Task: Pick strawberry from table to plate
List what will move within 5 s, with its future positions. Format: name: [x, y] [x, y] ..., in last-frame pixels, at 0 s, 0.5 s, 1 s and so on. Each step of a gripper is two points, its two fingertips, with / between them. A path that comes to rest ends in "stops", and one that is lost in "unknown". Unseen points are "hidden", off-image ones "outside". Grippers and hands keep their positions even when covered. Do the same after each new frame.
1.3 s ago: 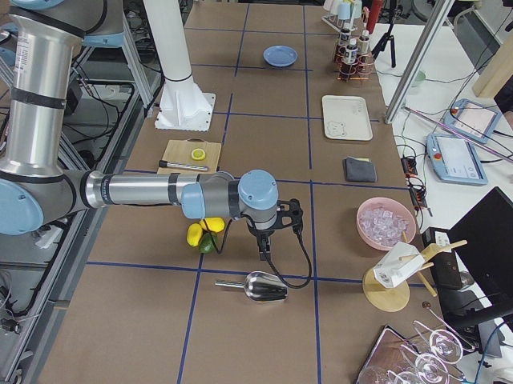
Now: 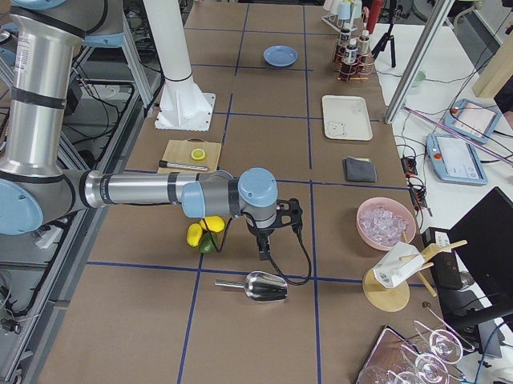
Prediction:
blue plate: [281, 56] [281, 56] [281, 56] [281, 56] [281, 56] [281, 57] [279, 67] [276, 85] [272, 104] [271, 110] [271, 112]
left gripper: [265, 259]/[265, 250] [266, 254]/[266, 244] [267, 248]/[267, 239] [268, 243]/[268, 234] [268, 243]/[268, 234] [268, 243]/[268, 234] [268, 242]/[268, 233] [267, 242]/[267, 233] [267, 241]/[267, 232] [267, 238]/[267, 230] [266, 232]/[266, 223]
right gripper: outside outside outside [280, 39]/[281, 36] [281, 43]/[281, 40] [282, 48]/[282, 45] [279, 60]/[279, 56] [275, 77]/[275, 74] [270, 94]/[270, 91] stops

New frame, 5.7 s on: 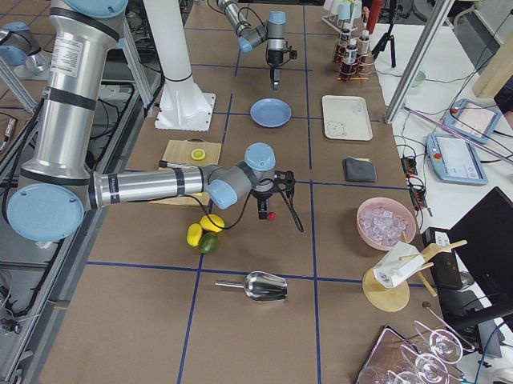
red strawberry: [271, 216] [271, 216] [271, 216] [271, 216] [271, 210] [271, 196] [269, 148] [267, 115] [268, 104] [271, 109] [271, 111]
left gripper: [263, 219]/[263, 210] [264, 220]/[265, 211] [267, 222]/[268, 212] [270, 224]/[271, 214] [271, 216]/[271, 208] [270, 200]/[272, 196] [267, 153]/[270, 148] [265, 118]/[269, 115] [265, 106]/[270, 104] [268, 111]/[272, 109] [268, 113]/[273, 110]
right gripper: [275, 90]/[275, 85] [275, 89]/[275, 84] [275, 88]/[275, 84] [275, 88]/[275, 83] [275, 88]/[275, 83] [276, 85]/[276, 81] [277, 73]/[277, 69] [279, 58]/[279, 54] [280, 52]/[280, 48] stops

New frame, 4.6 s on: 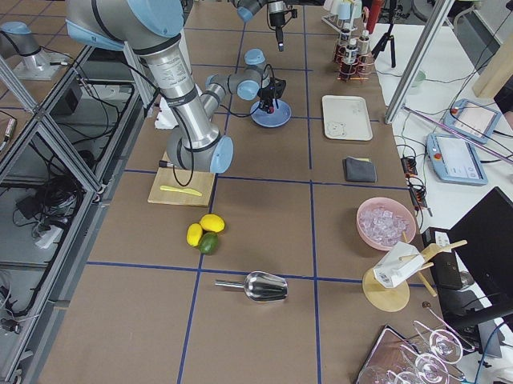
left gripper: [269, 112]/[273, 110] [267, 113]/[274, 110] [266, 115]/[275, 111] [267, 119]/[274, 115] [267, 124]/[273, 120] [270, 150]/[274, 146] [275, 205]/[276, 198] [279, 252]/[278, 243] [276, 252]/[276, 244] [274, 253]/[274, 244] [272, 253]/[272, 244]
right gripper: [281, 51]/[281, 47] [281, 51]/[281, 47] [281, 51]/[281, 47] [280, 48]/[280, 44] [279, 43]/[279, 39] [279, 40]/[279, 37] outside outside outside outside outside

